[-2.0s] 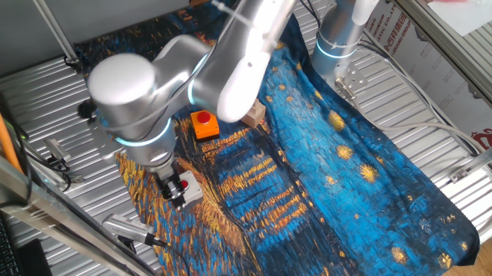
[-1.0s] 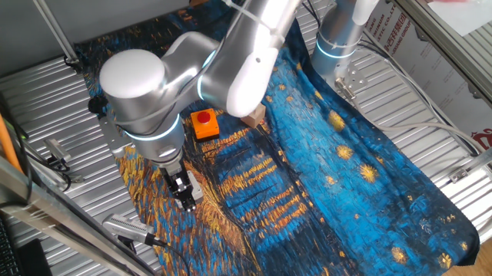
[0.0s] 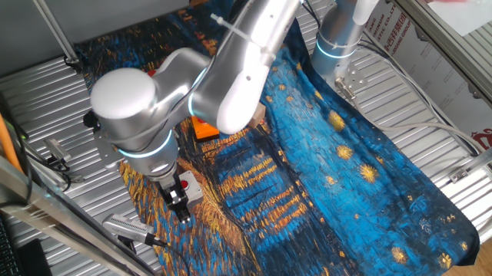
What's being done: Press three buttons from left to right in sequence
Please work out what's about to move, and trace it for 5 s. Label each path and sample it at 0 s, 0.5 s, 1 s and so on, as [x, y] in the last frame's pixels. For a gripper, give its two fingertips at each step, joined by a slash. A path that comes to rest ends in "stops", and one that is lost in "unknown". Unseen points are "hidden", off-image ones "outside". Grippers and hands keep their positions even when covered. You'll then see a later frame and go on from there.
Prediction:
gripper: [186, 219]/[172, 189] [192, 216]/[178, 187] [191, 218]/[176, 189] [190, 219]/[176, 190] [193, 212]/[178, 183] [192, 213]/[178, 184] [192, 213]/[178, 184] [194, 212]/[178, 184] stops

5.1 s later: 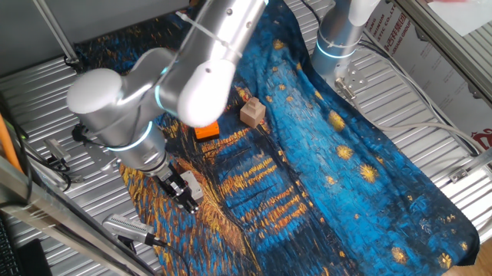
gripper: [195, 210]/[175, 188] [195, 210]/[176, 186] [195, 210]/[177, 185] [194, 211]/[176, 186] [196, 212]/[179, 186] [197, 213]/[180, 187] [204, 210]/[187, 185] stops

